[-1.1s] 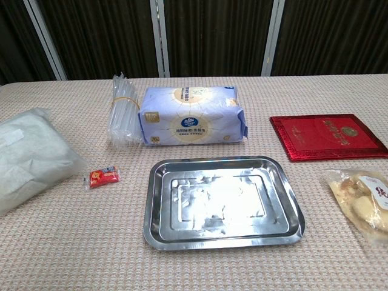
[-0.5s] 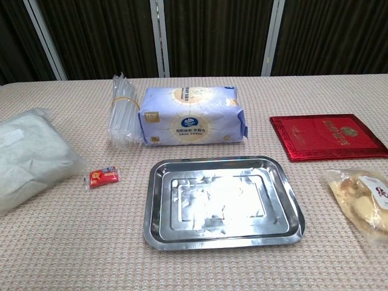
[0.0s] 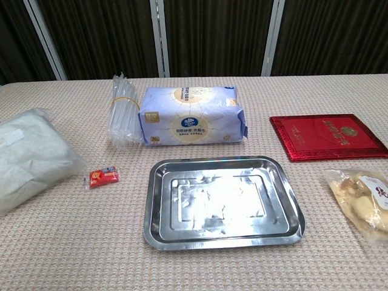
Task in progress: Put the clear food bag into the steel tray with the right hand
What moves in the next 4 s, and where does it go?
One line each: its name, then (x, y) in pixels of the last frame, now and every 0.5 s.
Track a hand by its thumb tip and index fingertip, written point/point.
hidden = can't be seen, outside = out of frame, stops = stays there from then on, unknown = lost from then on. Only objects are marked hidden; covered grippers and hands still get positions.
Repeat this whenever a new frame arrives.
clear food bag: (367, 204) (367, 204) (367, 204) (367, 204) (366, 203) (357, 195) (289, 186) (236, 207) (236, 207)
right robot hand: outside outside (387, 215)/(341, 148) (387, 232)/(337, 166) (376, 234)/(326, 176) (352, 210)/(325, 172) (284, 189)/(258, 151) (250, 179)/(211, 123) (297, 151)/(256, 76)

